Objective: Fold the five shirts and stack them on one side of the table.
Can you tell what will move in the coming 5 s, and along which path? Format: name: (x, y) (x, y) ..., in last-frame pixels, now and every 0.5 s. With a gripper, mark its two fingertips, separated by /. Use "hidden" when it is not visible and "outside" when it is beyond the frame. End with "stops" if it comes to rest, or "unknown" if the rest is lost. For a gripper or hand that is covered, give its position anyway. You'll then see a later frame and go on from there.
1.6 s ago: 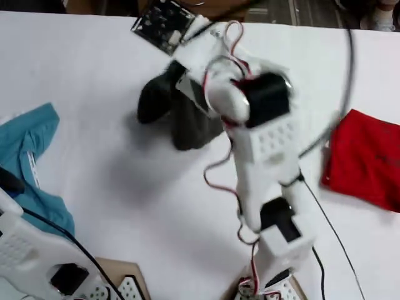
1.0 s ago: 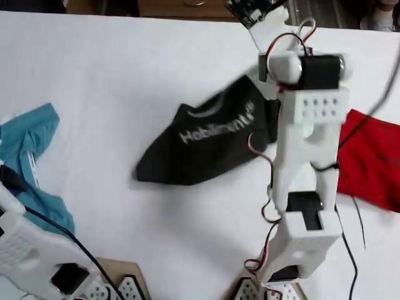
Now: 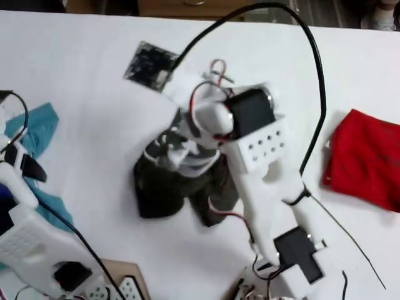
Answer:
black printed T-shirt: (188, 175) (187, 176) (186, 176) (189, 176) (193, 150) (196, 155) (198, 157) stops
left gripper: (36, 203)/(46, 180) (85, 189)/(92, 175) (135, 174)/(139, 170) (149, 191)/(153, 187) (132, 181)/(138, 178) (112, 161)/(131, 168) (121, 172)/(145, 185) (139, 206)/(156, 223) (130, 175)/(138, 181) (127, 176)/(135, 182) (139, 185)/(145, 190)
right gripper: (182, 139)/(195, 133) (199, 154)/(214, 147) (216, 169)/(233, 161) (214, 169)/(221, 165) (227, 119)/(233, 115) (236, 125)/(251, 122) (263, 122)/(282, 120) (283, 118)/(300, 118) (282, 121)/(300, 119) (282, 121)/(300, 119) (278, 121)/(296, 120)

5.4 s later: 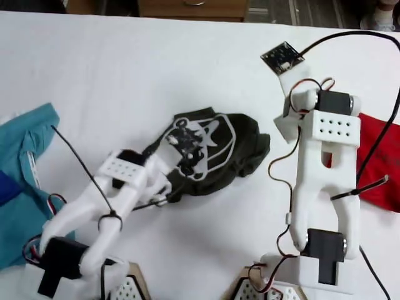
black printed T-shirt: (199, 156) (186, 151) (166, 148) (164, 149) (162, 148) (163, 148) (166, 149) (169, 149) (169, 149) (161, 148) (166, 149)
left gripper: (148, 193)/(153, 196) (101, 173)/(105, 173) (66, 156)/(71, 154) (62, 170)/(71, 171) (76, 186)/(98, 193) (97, 183)/(108, 188) (100, 182)/(106, 186) (94, 182)/(101, 186) stops
right gripper: (275, 122)/(292, 121) (258, 140)/(278, 137) (224, 181)/(244, 169) (215, 193)/(237, 178) (217, 164)/(228, 158) (212, 156)/(222, 151) (223, 158)/(241, 151) (232, 171)/(258, 161) (225, 176)/(241, 167) (219, 155)/(231, 149) (210, 183)/(235, 169)

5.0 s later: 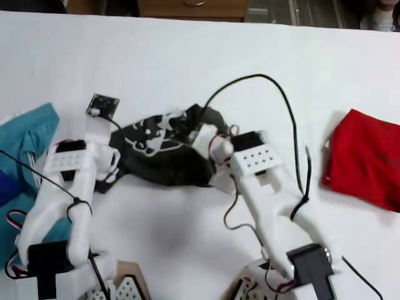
black printed T-shirt: (166, 149) (167, 149) (167, 149) (168, 149) (164, 143) (165, 136) (172, 129) (178, 127) (164, 111) (160, 121) (156, 128)
left gripper: (94, 182)/(101, 186) (94, 182)/(101, 186) (94, 182)/(101, 186) (94, 182)/(101, 186) (95, 181)/(101, 186) (98, 179)/(104, 183) (103, 175)/(109, 178) (103, 164)/(109, 168) (79, 129)/(84, 133) (88, 148)/(104, 160) (94, 163)/(113, 177)
right gripper: (210, 183)/(235, 169) (213, 187)/(237, 173) (216, 191)/(239, 176) (219, 191)/(237, 178) (215, 133)/(226, 126) (222, 92)/(228, 88) (246, 77)/(252, 74) (262, 74)/(267, 69) (261, 74)/(267, 69) (253, 77)/(259, 73) (246, 79)/(252, 75)

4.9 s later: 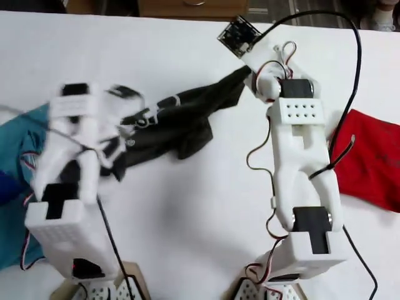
black printed T-shirt: (156, 128) (154, 127) (146, 127) (139, 127) (148, 133) (164, 143) (163, 148) (162, 152) (155, 167) (154, 170) (151, 159)
left gripper: (94, 163)/(119, 181) (86, 157)/(93, 161) (81, 137)/(87, 139) (71, 123)/(76, 125) (67, 137)/(72, 139) (77, 162)/(83, 164) (77, 161)/(85, 165) (76, 160)/(87, 166) (81, 194)/(93, 205) (85, 194)/(92, 201) (82, 156)/(89, 161)
right gripper: (246, 79)/(252, 75) (246, 79)/(252, 75) (231, 104)/(237, 100) (234, 130)/(240, 125) (257, 151)/(263, 146) (261, 158)/(267, 152) (259, 160)/(265, 155) (257, 162)/(263, 157) (257, 158)/(263, 153) stops

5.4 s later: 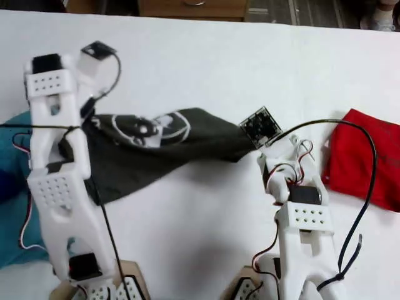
black printed T-shirt: (147, 148) (149, 145) (149, 145) (149, 145) (149, 145) (150, 138) (149, 143) (149, 146) (150, 144) (150, 135) (150, 126)
left gripper: (79, 119)/(86, 122) (45, 109)/(62, 112) (70, 156)/(93, 168) (89, 192)/(115, 210) (89, 186)/(100, 193) (76, 153)/(82, 157) (83, 173)/(101, 188) (88, 187)/(108, 202) (87, 183)/(96, 189) (79, 151)/(85, 154) (73, 129)/(78, 131)
right gripper: (258, 157)/(264, 152) (259, 149)/(266, 144) (260, 143)/(267, 138) (261, 138)/(267, 133) (261, 138)/(267, 133) (262, 138)/(269, 133) (261, 139)/(268, 134) (261, 139)/(267, 134) (261, 139)/(267, 134) (263, 125)/(269, 120) (267, 104)/(274, 99)

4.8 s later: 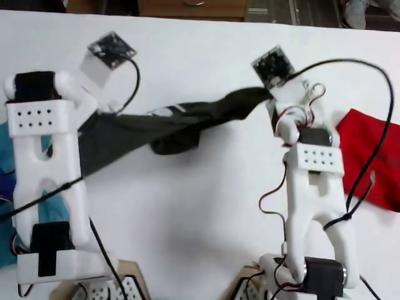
black printed T-shirt: (147, 127) (155, 124) (144, 147) (143, 150) (140, 150) (137, 148) (136, 148) (140, 148) (143, 148) (147, 148) (151, 148)
left gripper: (74, 132)/(80, 134) (70, 124)/(76, 126) (64, 148)/(70, 149) (56, 155)/(61, 157) (54, 157)/(59, 159) (55, 158)/(60, 160) (57, 158)/(62, 160) (62, 157)/(67, 159) (67, 156)/(72, 158) stops
right gripper: (266, 104)/(273, 99) (269, 104)/(277, 99) (182, 179)/(201, 166) (198, 153)/(217, 144) (197, 144)/(213, 137) (192, 139)/(205, 132) (193, 141)/(203, 135) (200, 154)/(211, 148) (208, 167)/(218, 160) (224, 177)/(240, 168) (239, 184)/(259, 174)

